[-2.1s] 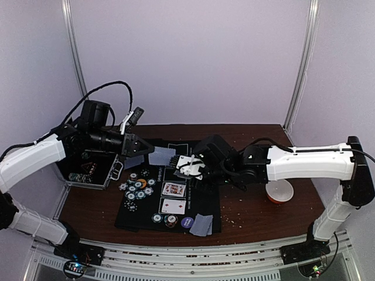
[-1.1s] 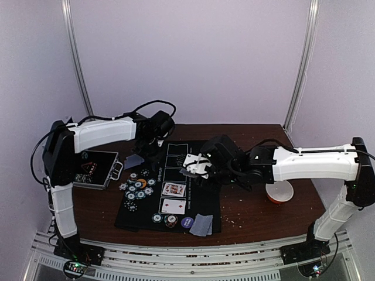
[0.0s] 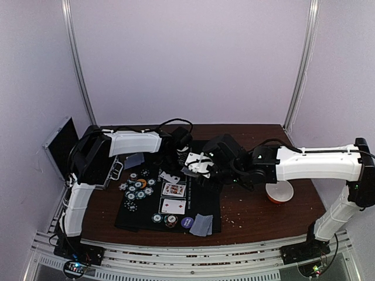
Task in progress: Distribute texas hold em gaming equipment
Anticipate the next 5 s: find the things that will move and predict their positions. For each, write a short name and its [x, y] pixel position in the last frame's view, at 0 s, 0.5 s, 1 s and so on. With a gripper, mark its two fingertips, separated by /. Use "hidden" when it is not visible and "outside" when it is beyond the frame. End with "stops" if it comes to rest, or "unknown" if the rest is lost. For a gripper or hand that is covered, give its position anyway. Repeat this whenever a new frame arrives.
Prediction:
blue-backed playing card: [191, 171] [193, 172] [193, 172] [193, 172] [189, 171] [184, 169] [178, 168] [176, 168] [174, 169] stops
deck of blue-backed cards: [192, 172] [193, 173] [193, 173] [193, 173] [189, 172] [185, 170] [181, 170] stops
left gripper: [173, 172]/[171, 174] [172, 161]/[169, 166] [156, 167]/[153, 171] [162, 169]/[159, 173] [167, 143]/[166, 147] [169, 139]/[169, 144] [170, 154]/[168, 161] [170, 162]/[168, 169] [167, 164]/[167, 168] [165, 163]/[165, 164] [166, 158]/[165, 160]
right gripper: [188, 168]/[190, 176] [190, 169]/[192, 177] [190, 169]/[192, 177] [190, 169]/[192, 177] [186, 168]/[188, 175] [182, 166]/[184, 174] [177, 165]/[180, 173] stops

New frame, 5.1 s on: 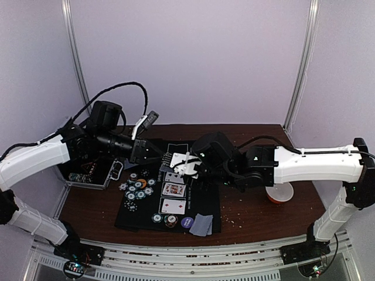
blue-backed playing card: [172, 167] [168, 165] [162, 146] [162, 143] [175, 154] [177, 160] stops
deck of blue-backed cards: [179, 170] [181, 170] [183, 168] [185, 168] [187, 166] [188, 165] [188, 165] [188, 165] [188, 165] stops
left gripper: [166, 157]/[165, 159] [166, 153]/[165, 155] [152, 136]/[152, 138] [153, 136]/[153, 138] [169, 148]/[169, 150] [169, 153]/[168, 155] [168, 153]/[166, 157] [167, 145]/[165, 149] [171, 125]/[170, 129] [177, 149]/[175, 153] [176, 154]/[174, 157]
right gripper: [176, 166]/[178, 173] [177, 165]/[180, 173] [179, 163]/[181, 172] [182, 163]/[184, 172] [184, 161]/[186, 169] [185, 160]/[187, 169] [185, 160]/[187, 169] [185, 160]/[187, 169] [184, 161]/[187, 169] stops

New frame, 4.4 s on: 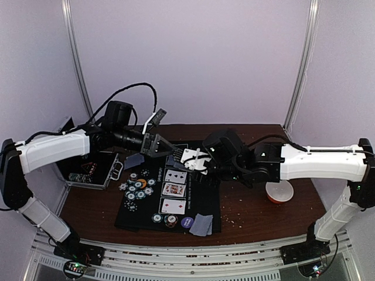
blue-backed playing card: [185, 166] [183, 165] [180, 165] [178, 164] [178, 164] [176, 162] [167, 142] [159, 122] [175, 137] [180, 147] [180, 149]
left gripper: [178, 148]/[175, 153] [176, 153]/[174, 157] [175, 157]/[174, 161] [173, 156]/[172, 157] [173, 156]/[172, 157] [170, 153]/[170, 155] [159, 135]/[159, 137] [150, 117]/[150, 119] [170, 132]/[170, 134] [175, 144]/[173, 145] [175, 146]/[173, 149]

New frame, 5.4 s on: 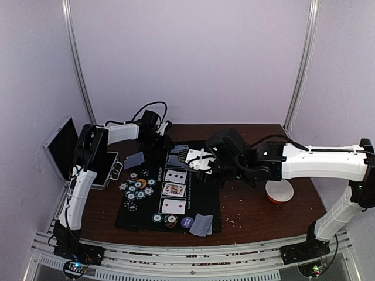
deck of blue-backed cards: [191, 166] [205, 169] hidden hidden hidden hidden [232, 204] stops
left gripper: [175, 145]/[172, 149] [172, 135]/[169, 140] [162, 135]/[159, 140] [152, 135]/[149, 140] [149, 136]/[145, 141] [148, 137]/[144, 143] [148, 137]/[144, 143] [138, 125]/[135, 132] [96, 143]/[95, 157] [100, 152]/[98, 166] [103, 157]/[101, 170]
right gripper: [187, 162]/[190, 170] [201, 164]/[204, 172] [212, 182]/[216, 191] [223, 200]/[229, 210] [227, 206]/[233, 217] [226, 207]/[233, 217] [224, 217]/[234, 217] [220, 166]/[224, 179] [277, 125]/[276, 140] [279, 146]/[278, 161] [278, 157]/[278, 172]

